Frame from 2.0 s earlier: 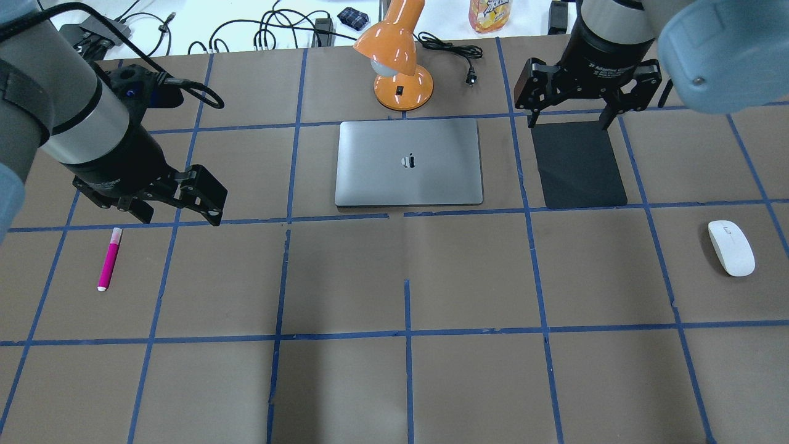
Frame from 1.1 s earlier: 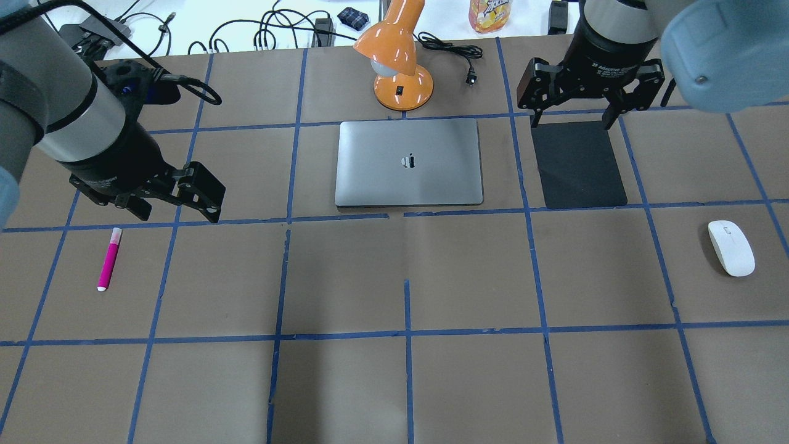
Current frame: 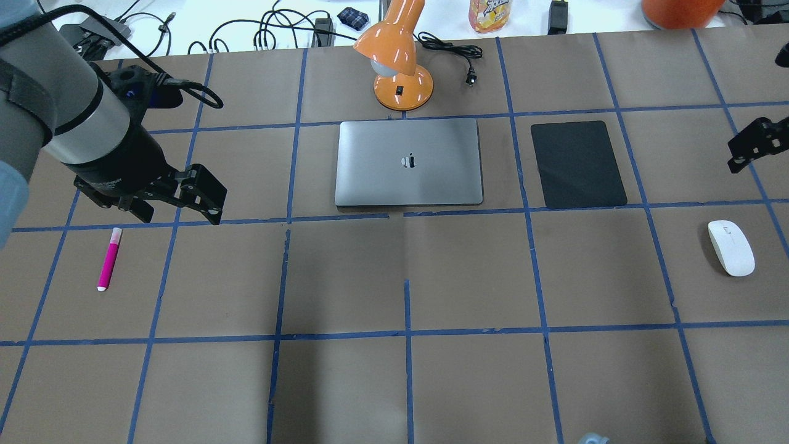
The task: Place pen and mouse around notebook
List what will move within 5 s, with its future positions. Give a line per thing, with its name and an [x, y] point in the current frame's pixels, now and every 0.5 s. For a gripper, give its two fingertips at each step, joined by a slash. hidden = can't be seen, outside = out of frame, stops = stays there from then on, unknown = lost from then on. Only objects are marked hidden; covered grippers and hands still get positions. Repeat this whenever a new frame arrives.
pink marker pen: [110, 259] [110, 259] [110, 259] [110, 259] [110, 259] [110, 259] [110, 259] [110, 259] [110, 259] [110, 259] [137, 241]
white computer mouse: [731, 248] [731, 248] [731, 248] [731, 248] [737, 245] [704, 216] [654, 175] [607, 159] [590, 159] [583, 163] [582, 164]
robot's left gripper: [155, 218]/[217, 220] [133, 213]/[194, 210] [62, 203]/[120, 197] [54, 226]/[107, 223] [55, 247]/[102, 245] [64, 252]/[107, 253] [79, 257]/[120, 255] [93, 261]/[120, 258] [102, 260]/[116, 259] stops
robot's right gripper: [736, 169]/outside [744, 227]/outside [718, 246]/[760, 239] [713, 248]/[753, 243] [718, 247]/[747, 244] [708, 216]/[738, 213] [640, 174]/[669, 171] [585, 155]/[612, 154] [570, 159]/[597, 158] [565, 161]/[598, 161] [569, 141]/[612, 140]

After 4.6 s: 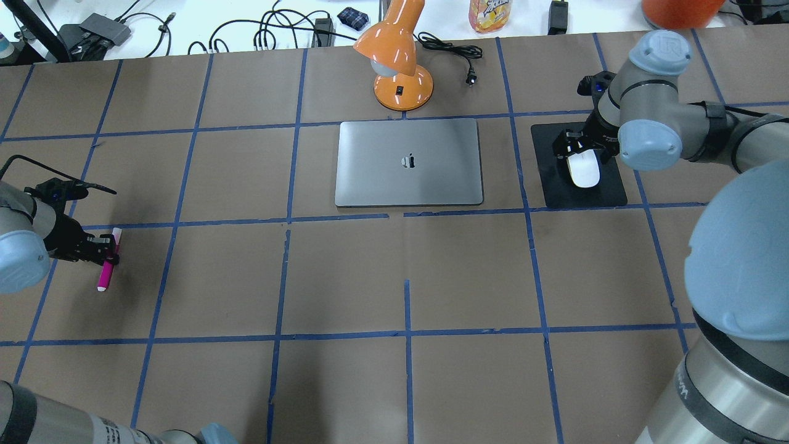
pink marker pen: [110, 259] [142, 237] [175, 216] [209, 195] [286, 198] [347, 215] [384, 238] [405, 251] stops
robot's left gripper: [105, 261]/[117, 260] [106, 259]/[114, 258] [128, 228]/[136, 226] [205, 201]/[212, 197] [301, 206]/[306, 199] [366, 231]/[369, 223] [399, 255]/[402, 247] [406, 253]/[407, 245] [408, 259]/[413, 239] [384, 248]/[407, 209] [322, 216]/[359, 187]
robot's right gripper: [564, 160]/[600, 159] [572, 136]/[617, 134] [560, 110]/[620, 111] [546, 113]/[615, 114] stops

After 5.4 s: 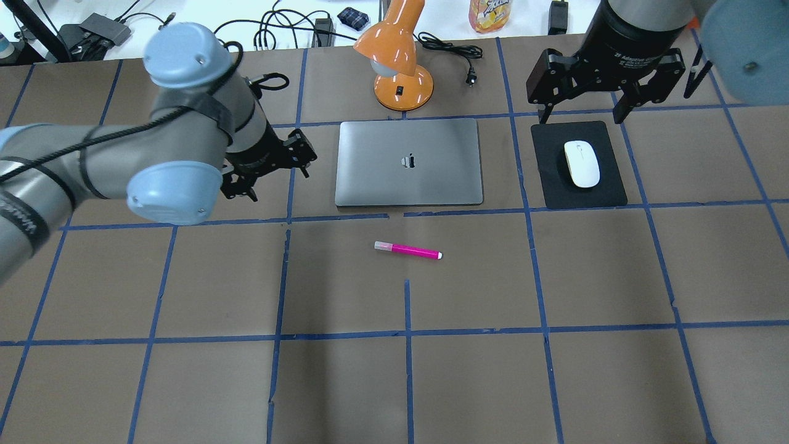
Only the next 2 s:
robot's left gripper: [259, 197]/[305, 175] [192, 188]/[252, 170] [156, 195]/[221, 192] [161, 196]/[224, 193] [163, 197]/[226, 193]

